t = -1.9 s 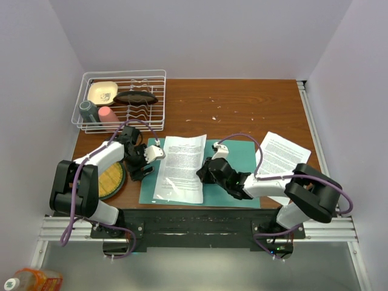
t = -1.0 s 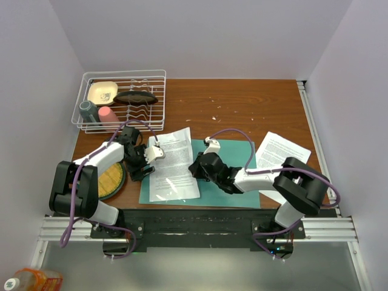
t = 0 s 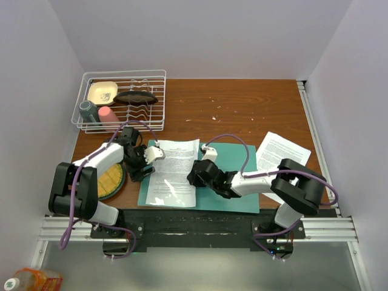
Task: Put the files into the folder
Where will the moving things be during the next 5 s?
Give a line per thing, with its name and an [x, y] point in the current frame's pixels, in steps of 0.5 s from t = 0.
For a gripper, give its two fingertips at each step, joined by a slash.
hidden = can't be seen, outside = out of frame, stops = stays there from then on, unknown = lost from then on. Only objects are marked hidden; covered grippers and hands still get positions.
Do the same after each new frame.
robot's right gripper: [187, 177]/[190, 177] [192, 179]/[196, 179] [195, 184]/[197, 184] [195, 186]/[195, 186] [191, 183]/[191, 183] [192, 180]/[192, 180] [193, 176]/[193, 176] [195, 180]/[195, 180] [191, 184]/[191, 184] [189, 183]/[189, 183] [187, 184]/[189, 184]

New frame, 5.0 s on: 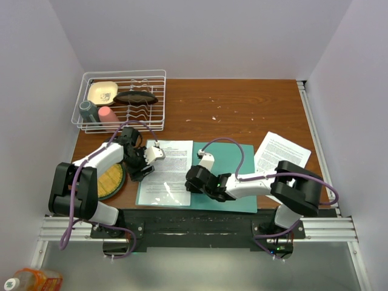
teal folder with metal clip: [198, 175] [198, 175] [198, 175] [198, 175] [198, 174] [197, 170] [198, 168] [197, 168] [197, 167] [198, 168] [200, 170]
printed paper sheet: [167, 173] [167, 173] [167, 173] [167, 172] [167, 170] [166, 163] [166, 163] [166, 163] [165, 165] [167, 165] [170, 165]
robot's left gripper: [138, 168]/[142, 180] [144, 148]/[149, 159] [181, 156]/[185, 164] [197, 161]/[200, 167] [201, 166]/[203, 170] [198, 160]/[201, 164] [196, 166]/[199, 172] [198, 169]/[201, 174] [198, 170]/[200, 174] [196, 171]/[199, 175] [200, 173]/[202, 176]
robot's right gripper: [186, 184]/[189, 184] [187, 184]/[192, 184] [211, 184]/[213, 184] [210, 185]/[211, 185] [209, 183]/[209, 183] [206, 176]/[206, 176] [209, 171]/[209, 171] [208, 170]/[208, 170] [208, 168]/[208, 168] [211, 170]/[211, 170] [212, 172]/[212, 172]

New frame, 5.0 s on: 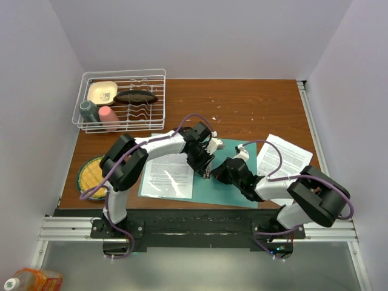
teal folder with metal clip: [201, 170] [205, 169] [208, 167] [211, 166] [212, 162] [206, 158] [208, 160] stops
printed paper sheet: [170, 165] [174, 163] [177, 161] [181, 159] [186, 148] [178, 145] [179, 150] stops
printed paper sheet: [281, 170] [285, 173] [288, 172] [292, 173] [296, 178] [296, 177] stops
robot's left gripper: [200, 172]/[203, 175] [203, 170]/[206, 173] [207, 167]/[209, 170] [212, 169]/[214, 171] [210, 163]/[211, 165] [201, 163]/[202, 164] [207, 170]/[208, 172] [204, 160]/[206, 163] [205, 169]/[207, 171] stops
robot's right gripper: [212, 172]/[212, 172] [215, 174]/[215, 174] [217, 172]/[217, 172] [221, 174]/[221, 174] [217, 170]/[217, 170] [210, 165]/[210, 165] [216, 169]/[216, 169] stops

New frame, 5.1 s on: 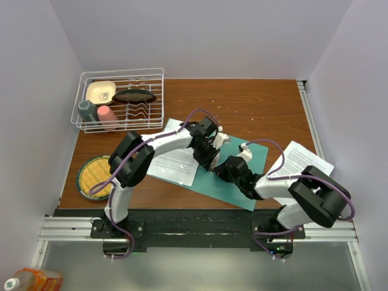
teal folder with metal clip: [209, 162] [209, 161] [207, 161] [207, 161] [206, 161] [207, 162] [209, 164] [207, 165] [205, 169] [202, 174] [202, 174]
printed paper sheet: [178, 152] [178, 152] [177, 152] [176, 152] [176, 152] [177, 154] [178, 157] [177, 159] [174, 164] [171, 171] [170, 171]
robot's left gripper: [207, 169]/[208, 170] [207, 169]/[208, 170] [207, 169]/[208, 170] [208, 168]/[209, 169] [212, 165]/[212, 166] [210, 132]/[211, 133] [198, 140]/[199, 140] [194, 143]/[195, 144] [190, 147]/[190, 148] [184, 153]/[184, 154] [184, 154]/[184, 154]
robot's right gripper: [215, 170]/[215, 170] [215, 170]/[215, 170] [214, 170]/[214, 170] [214, 169]/[214, 169] [214, 169]/[214, 169] [216, 172]/[216, 172] [220, 178]/[220, 178] [208, 169]/[208, 169] [206, 159]/[206, 159] [214, 152]/[214, 152] [212, 170]/[212, 170]

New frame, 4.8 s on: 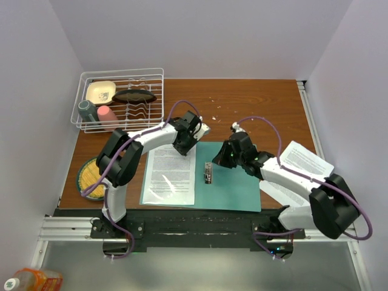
teal folder with metal clip: [202, 174] [202, 174] [200, 175] [199, 176] [197, 176] [197, 176] [197, 176] [197, 176] [192, 172] [195, 161] [195, 161]
printed paper sheet: [170, 171] [170, 171] [169, 171] [167, 171] [166, 172] [166, 172] [166, 172] [166, 172] [162, 166] [164, 161] [164, 161]
robot's left gripper: [184, 153]/[184, 154] [184, 153]/[184, 154] [184, 154]/[184, 154] [184, 154]/[184, 154] [184, 154]/[184, 154] [184, 154]/[184, 154] [181, 151]/[182, 152] [182, 152]/[182, 152] [182, 152]/[182, 152] [179, 156]/[179, 157] [186, 137]/[186, 137]
robot's right gripper: [213, 161]/[213, 161] [207, 175]/[207, 175] [201, 176]/[201, 176] [201, 168]/[201, 168] [202, 165]/[202, 165] [205, 144]/[205, 144] [205, 167]/[206, 167] [208, 196]/[211, 196] [202, 188]/[203, 188] [208, 175]/[208, 175] [227, 161]/[235, 163]

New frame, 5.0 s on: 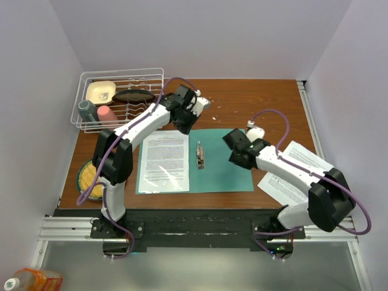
printed paper sheet: [297, 175] [297, 175] [296, 173] [287, 169] [265, 160] [249, 158] [240, 159] [231, 161] [227, 162] [227, 162] [224, 162]
robot's left gripper: [188, 133]/[188, 134] [192, 143]/[192, 143] [190, 148]/[190, 148] [192, 149]/[192, 149] [194, 153]/[194, 153] [188, 154]/[188, 154] [192, 154]/[192, 154] stops
robot's right gripper: [236, 159]/[244, 162] [275, 158]/[282, 167] [282, 160]/[288, 167] [275, 155]/[280, 161] [251, 148]/[256, 153] [233, 149]/[239, 153] [215, 154]/[222, 156] [212, 142]/[220, 143] [253, 144]/[261, 150] [254, 150]/[261, 155] [248, 148]/[255, 153]

